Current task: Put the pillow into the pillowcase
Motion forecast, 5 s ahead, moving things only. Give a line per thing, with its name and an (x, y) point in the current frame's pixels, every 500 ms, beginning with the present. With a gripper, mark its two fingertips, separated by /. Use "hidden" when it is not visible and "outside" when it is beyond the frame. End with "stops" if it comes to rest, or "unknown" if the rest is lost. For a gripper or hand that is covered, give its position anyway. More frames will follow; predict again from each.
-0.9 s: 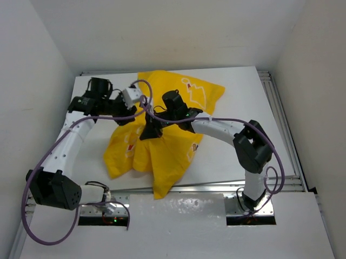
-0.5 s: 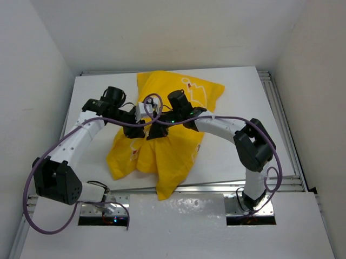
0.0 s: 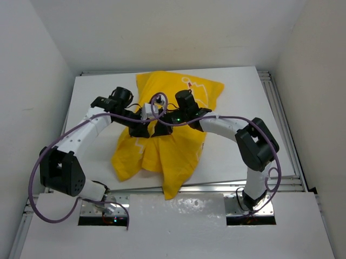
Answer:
pillow in yellow Pikachu pillowcase: (167, 125) (161, 113) (162, 113) (168, 114) (166, 107) (163, 108) (161, 110) (161, 110) (160, 110) (151, 118) (155, 119)
robot's left gripper: (150, 136)/(150, 138) (137, 111)/(137, 112) (130, 110)/(130, 110) (133, 128)/(137, 133) (125, 112)/(126, 113) (122, 105)/(123, 106) (112, 95)/(128, 105) (86, 131)/(102, 133) (106, 139)/(108, 139) (94, 111)/(95, 111) (100, 100)/(100, 100)
robot's right gripper: (151, 135)/(151, 134) (155, 128)/(155, 127) (161, 121)/(161, 121) (169, 124)/(169, 124) (170, 122)/(170, 122) (174, 120)/(174, 118) (178, 108)/(187, 103) (218, 92)/(227, 100) (213, 89)/(213, 89) (209, 112)/(216, 113) (181, 48)/(199, 48)

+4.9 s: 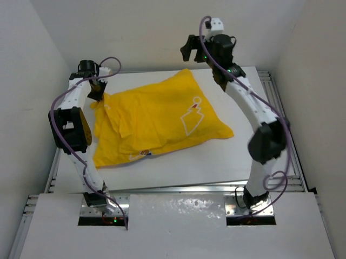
pillow in yellow Pikachu pillowcase: (155, 120) (155, 117) (164, 93) (167, 98) (168, 76) (165, 81) (162, 121) (162, 132) (166, 131) stops
robot's left gripper: (100, 100)/(100, 100) (99, 94)/(99, 95) (82, 69)/(83, 69) (69, 67)/(70, 68) (69, 50)/(70, 50) (84, 60)/(85, 60) (72, 152)/(79, 174) (84, 117)/(101, 129) (106, 118)/(120, 121) (110, 109)/(124, 113) (70, 115)/(88, 116)
robot's right gripper: (183, 49)/(201, 48) (186, 78)/(191, 81) (208, 66)/(208, 66) (234, 59)/(235, 59) (231, 21)/(232, 21) (221, 63)/(229, 62) (246, 101)/(257, 106) (218, 102)/(230, 112) (216, 122)/(219, 124) (218, 116)/(229, 124) (245, 84)/(260, 94)

